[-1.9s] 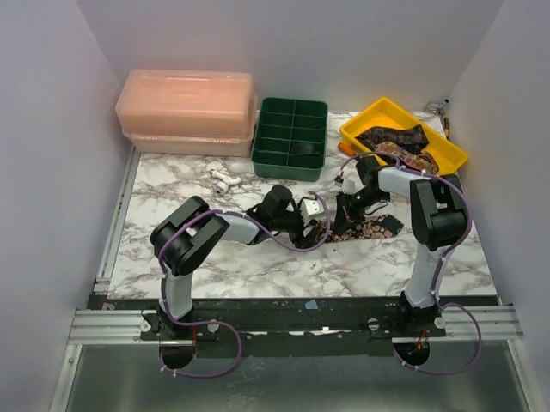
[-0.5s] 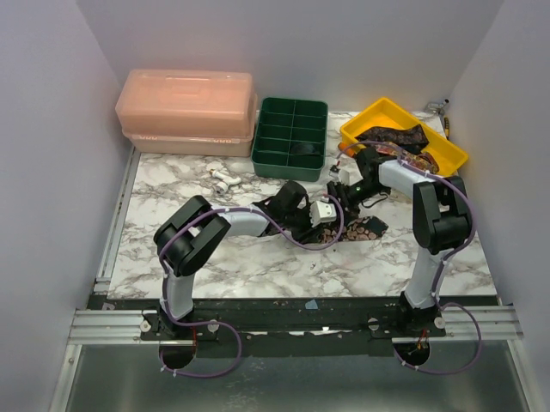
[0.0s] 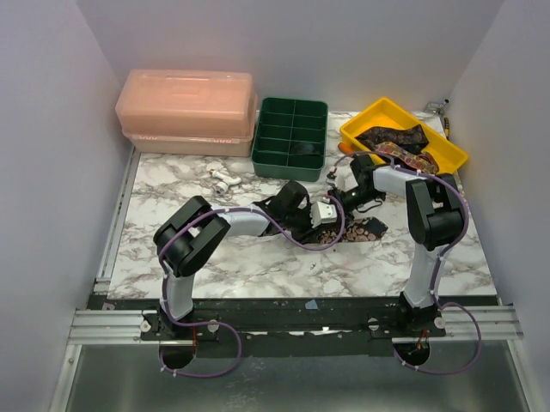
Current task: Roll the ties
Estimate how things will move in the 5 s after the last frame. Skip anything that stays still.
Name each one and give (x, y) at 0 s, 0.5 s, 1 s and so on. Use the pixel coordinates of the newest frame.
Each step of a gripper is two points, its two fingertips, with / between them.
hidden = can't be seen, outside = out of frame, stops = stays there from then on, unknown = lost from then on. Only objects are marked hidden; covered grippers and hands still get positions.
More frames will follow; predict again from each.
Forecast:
robot's left gripper: (314, 231)/(316, 241) (308, 226)/(313, 245) (328, 225)/(331, 241) (324, 228)/(326, 237) (322, 227)/(323, 236) (316, 223)/(321, 242) (326, 216)/(333, 240) (340, 224)/(345, 239) (338, 225)/(342, 237) (330, 229)/(333, 240) (329, 230)/(332, 241)
robot's right gripper: (320, 230)/(321, 230) (333, 235)/(333, 235) (334, 236)/(334, 236) (334, 223)/(347, 225) (324, 223)/(332, 224) (336, 229)/(336, 229) (343, 233)/(343, 233) (343, 233)/(343, 233) (339, 230)/(342, 230) (338, 219)/(349, 222) (332, 229)/(335, 231)

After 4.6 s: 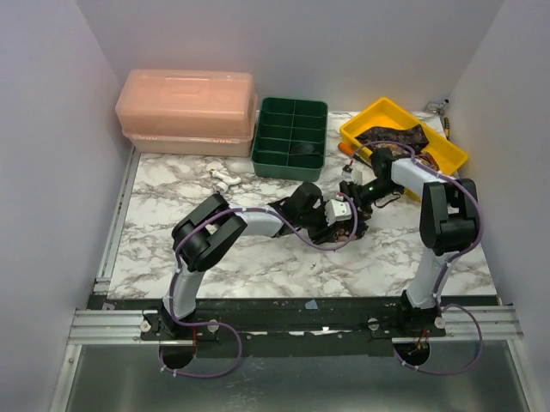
dark floral tie: (349, 231) (349, 231) (348, 232) (346, 231) (344, 229) (344, 227) (341, 227) (339, 226) (339, 226) (333, 225) (338, 228)
robot's left gripper: (330, 229)/(333, 240) (329, 230)/(332, 241) (330, 231)/(332, 241) (331, 229)/(334, 245) (339, 224)/(342, 243) (340, 229)/(341, 237) (334, 228)/(336, 236) (332, 226)/(333, 233) (332, 225)/(334, 233) (329, 222)/(332, 241) (335, 219)/(339, 245)
robot's right gripper: (334, 223)/(343, 226) (330, 228)/(336, 231) (333, 229)/(333, 229) (342, 233)/(343, 233) (349, 235)/(349, 235) (347, 229)/(356, 231) (347, 213)/(359, 218) (340, 220)/(347, 229) (338, 224)/(341, 229) (339, 225)/(339, 225) (341, 229)/(341, 229)

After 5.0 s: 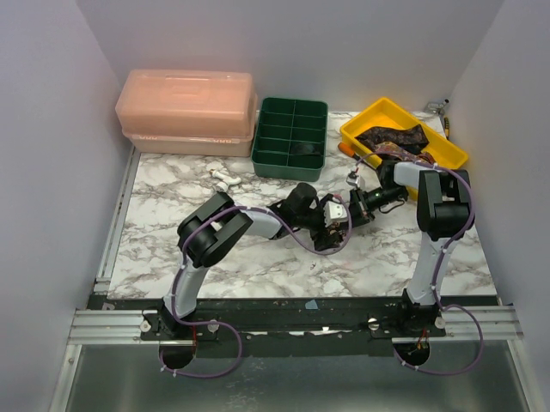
dark floral tie: (338, 228) (341, 205) (344, 182) (333, 169) (318, 158) (307, 155) (304, 165) stops
robot's left gripper: (336, 220)/(339, 245) (335, 221)/(339, 241) (298, 190)/(308, 213) (259, 181)/(275, 195) (247, 183)/(265, 194) (240, 181)/(258, 191) (237, 180)/(255, 189) (235, 179)/(253, 188) (234, 175)/(252, 183) (219, 147)/(242, 158) (210, 131)/(235, 142)
robot's right gripper: (341, 229)/(341, 229) (341, 226)/(341, 226) (352, 192)/(352, 192) (344, 146)/(344, 146) (317, 142)/(317, 142) (314, 154)/(314, 154) (310, 165)/(310, 165) (309, 173)/(309, 171) (309, 164)/(311, 143) (334, 126)/(356, 104) (370, 173)/(399, 167)

